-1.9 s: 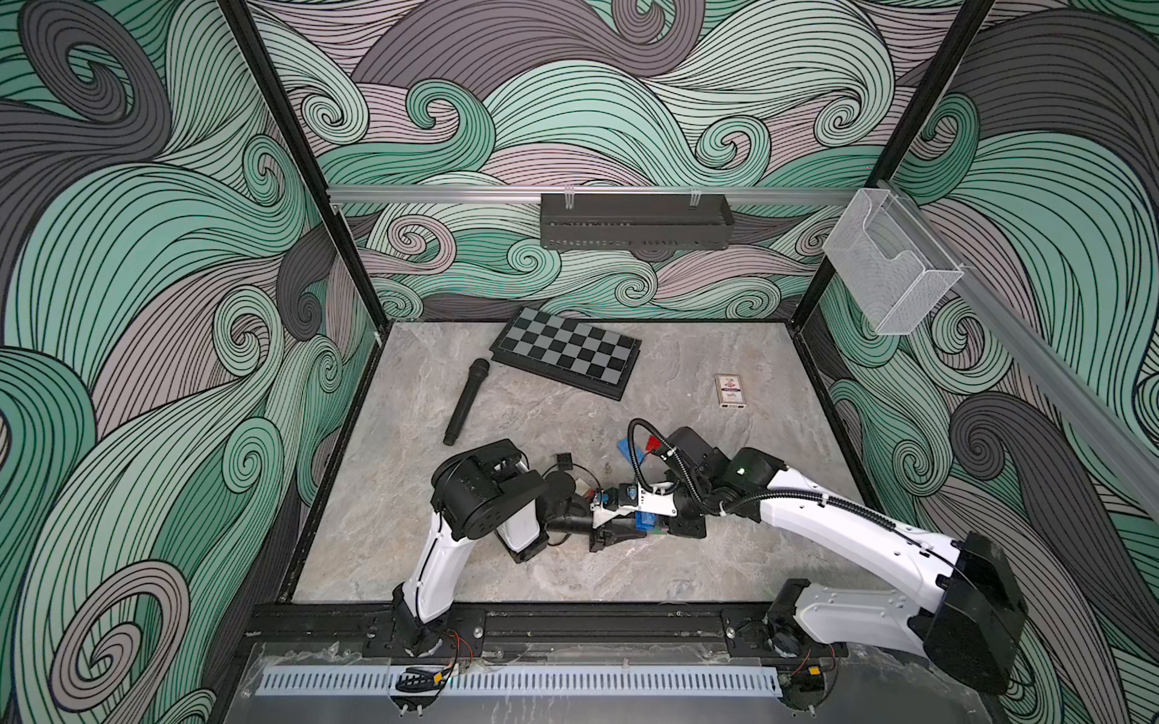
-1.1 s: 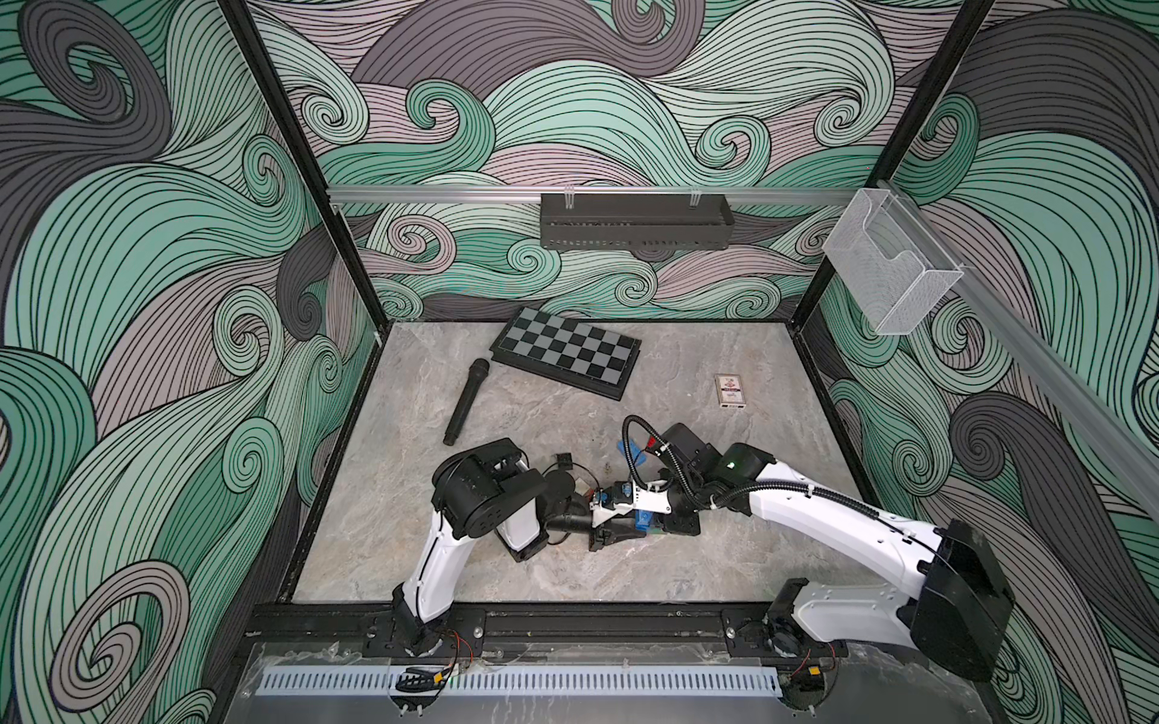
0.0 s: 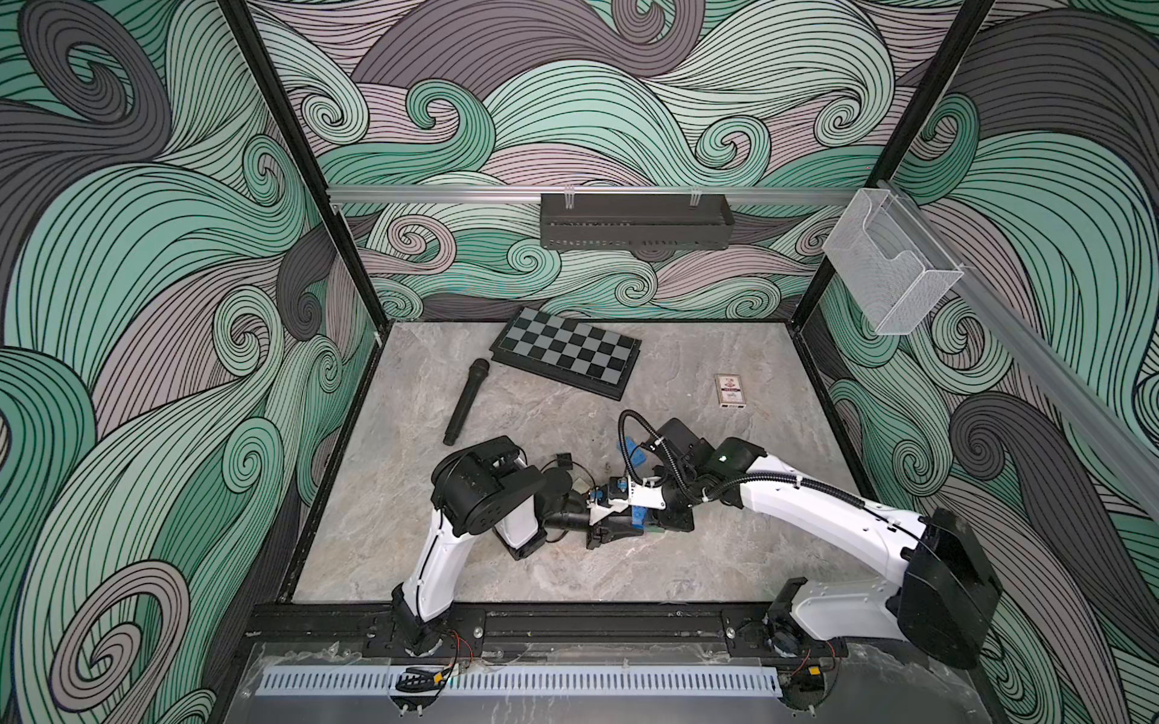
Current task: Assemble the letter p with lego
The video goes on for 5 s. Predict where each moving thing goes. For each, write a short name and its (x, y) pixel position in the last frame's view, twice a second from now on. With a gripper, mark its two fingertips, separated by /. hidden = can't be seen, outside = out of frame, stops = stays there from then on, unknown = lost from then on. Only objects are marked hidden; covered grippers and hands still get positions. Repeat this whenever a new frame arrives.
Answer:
multicolored lego assembly: (652, 519) (652, 519) (655, 518) (656, 518) (655, 518) (654, 518) (654, 516) (660, 483) (680, 390) (678, 365) (677, 376)
light blue lego brick: (641, 512) (640, 511) (646, 512) (648, 512) (647, 511) (648, 510) (651, 508) (659, 473) (680, 378) (674, 351) (672, 363)
robot's left gripper: (640, 518)/(641, 534) (640, 518)/(641, 534) (641, 515)/(642, 531) (641, 515)/(642, 531) (641, 515)/(642, 530) (640, 514)/(641, 530) (640, 513)/(641, 529) (649, 486)/(653, 501) (662, 390)/(672, 401) (668, 366)/(678, 366) (673, 383)/(682, 378)
robot's right gripper: (646, 524)/(644, 508) (643, 522)/(643, 506) (649, 521)/(649, 505) (652, 521)/(652, 505) (651, 523)/(650, 507) (651, 523)/(650, 507) (666, 522)/(670, 484) (679, 451)/(718, 414) (750, 395)/(808, 400) (752, 419)/(805, 434) (742, 424)/(794, 438)

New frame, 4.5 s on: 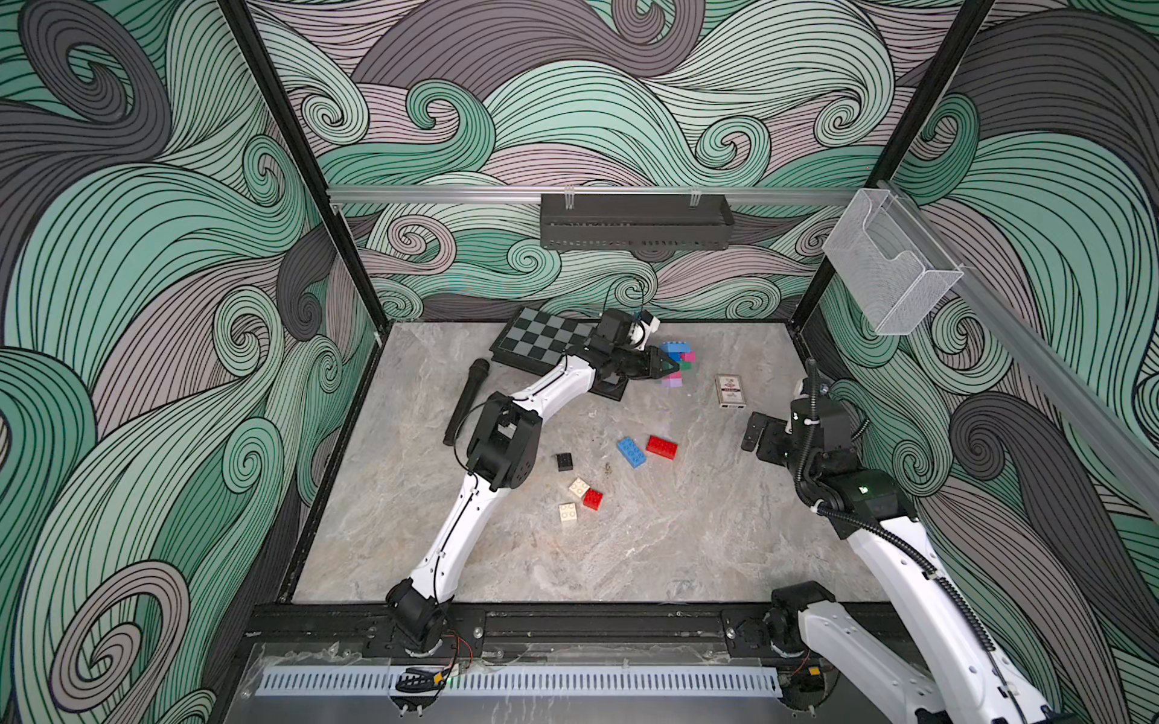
multicolored lego assembly: (677, 364) (677, 376) (676, 387) stops
light blue lego brick: (674, 349) (672, 364) (672, 374) stops
robot's left gripper: (670, 368)/(679, 367) (673, 384)/(682, 379) (671, 397)/(680, 392) (660, 404)/(675, 395) (650, 380)/(665, 375) (562, 381)/(585, 386) (511, 467)/(535, 470) (536, 447)/(563, 449) (553, 456)/(576, 457) stops
robot's right gripper: (751, 420)/(805, 434) (742, 424)/(794, 438) (739, 424)/(790, 437) (737, 424)/(787, 437) (733, 427)/(783, 439) (678, 455)/(725, 441) (637, 462)/(673, 447) (625, 463)/(657, 447) (639, 470)/(675, 453) stops

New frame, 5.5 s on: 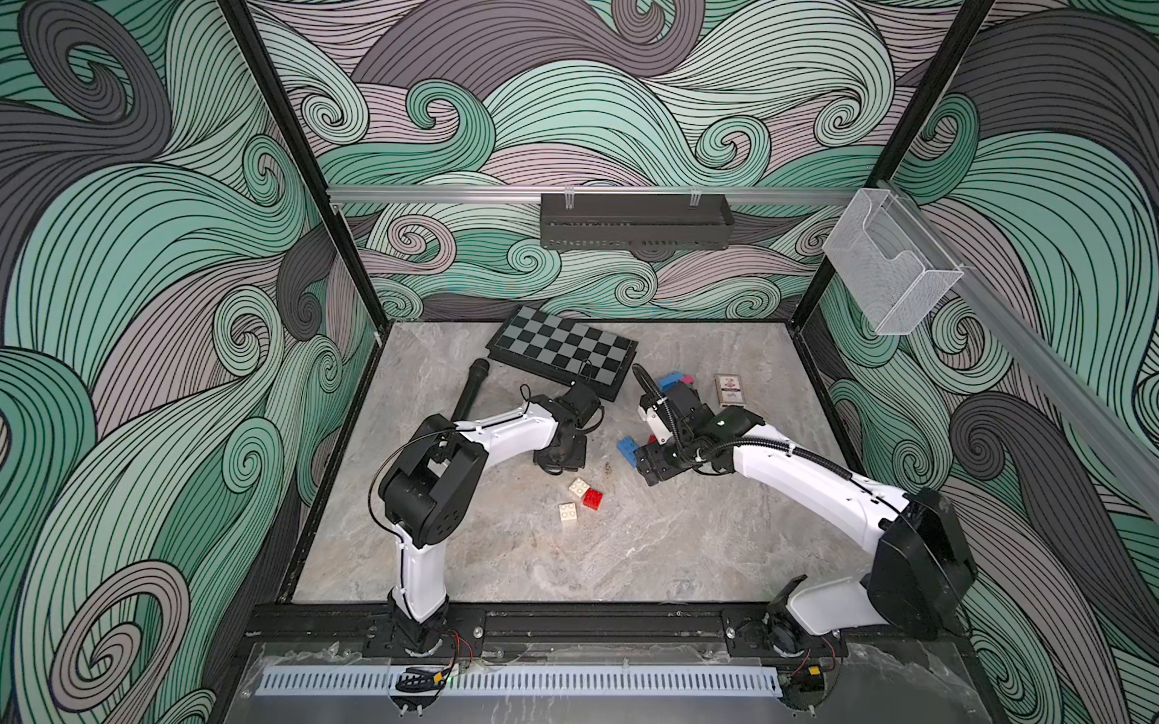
small black lego brick: (563, 462) hidden hidden hidden hidden hidden hidden hidden hidden hidden (578, 483)
robot's left gripper: (557, 463)/(571, 464) (566, 467)/(579, 473) (566, 488)/(579, 495) (571, 487)/(584, 494) (573, 484)/(585, 491) (574, 482)/(586, 490) (572, 483)/(584, 491) (572, 483)/(584, 490) (571, 482)/(584, 490) (570, 482)/(585, 490) (572, 458)/(595, 471)
robot's right gripper: (639, 468)/(674, 452) (648, 464)/(684, 448) (661, 459)/(698, 446) stops

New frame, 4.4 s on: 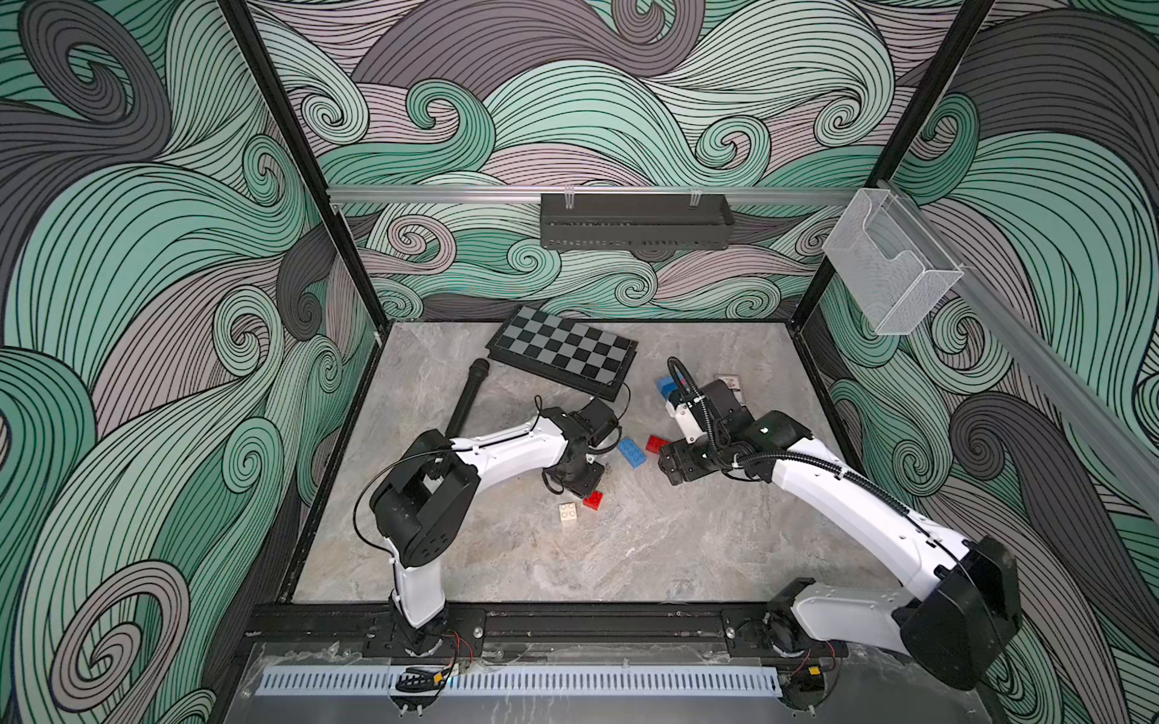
light blue lego brick: (630, 451) (630, 451) (630, 451) (630, 451) (630, 451) (630, 451) (630, 451) (616, 459) (602, 473) (590, 485) (589, 485)
robot's left gripper: (572, 482)/(584, 489) (571, 466)/(592, 478) (547, 438)/(573, 448) (534, 437)/(560, 443) (532, 437)/(556, 442) (530, 436)/(555, 441) (530, 436)/(553, 440) (509, 449)/(532, 448) (497, 453)/(519, 448) stops
robot's right gripper: (661, 465)/(699, 451) (661, 465)/(699, 451) (641, 468)/(675, 451) (620, 464)/(645, 446) (619, 459)/(638, 445) (621, 454)/(635, 444) (623, 451)/(634, 444) (601, 464)/(612, 453) (582, 484)/(592, 473) stops

